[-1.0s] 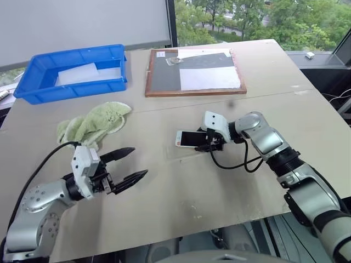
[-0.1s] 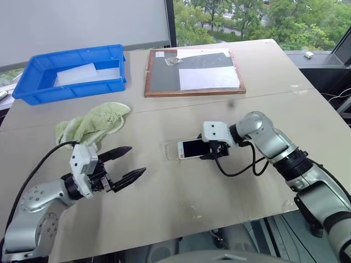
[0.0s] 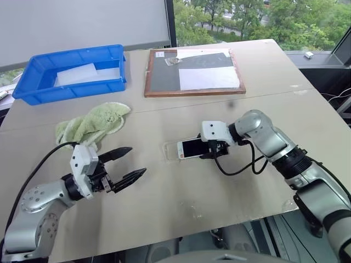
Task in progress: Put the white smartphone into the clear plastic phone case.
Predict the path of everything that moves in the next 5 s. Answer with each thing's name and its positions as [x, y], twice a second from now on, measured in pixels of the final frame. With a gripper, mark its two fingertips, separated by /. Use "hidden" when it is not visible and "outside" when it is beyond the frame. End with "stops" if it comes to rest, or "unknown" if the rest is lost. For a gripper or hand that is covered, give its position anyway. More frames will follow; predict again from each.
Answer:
white smartphone: [197, 147] [196, 146] [195, 145] [195, 145] [197, 144] [193, 145] [186, 147] [184, 148] [184, 149] stops
left gripper: [133, 148]/[146, 169] [135, 148]/[150, 169] [138, 148]/[153, 168] [146, 153]/[154, 164] [159, 155]/[160, 157] [165, 154]/[165, 155] [165, 154]/[165, 155] [163, 155]/[164, 157] [157, 153]/[158, 155] [158, 148]/[159, 150] [169, 151]/[170, 152]
right gripper: [197, 136]/[199, 157] [193, 131]/[197, 153] [190, 125]/[195, 148] [199, 127]/[202, 140] [217, 134]/[217, 136] [214, 139]/[214, 141] [206, 142]/[206, 144] [204, 143]/[204, 145] [208, 140]/[208, 143] [207, 140]/[207, 142] [197, 143]/[197, 145]

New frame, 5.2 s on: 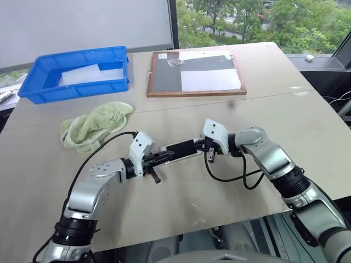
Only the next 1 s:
white smartphone: [181, 150] [182, 153] [179, 158]
clear plastic phone case: [182, 151] [182, 154] [179, 158]
right gripper: [194, 144]/[194, 146] [193, 148]/[193, 150] [190, 153]/[191, 156]

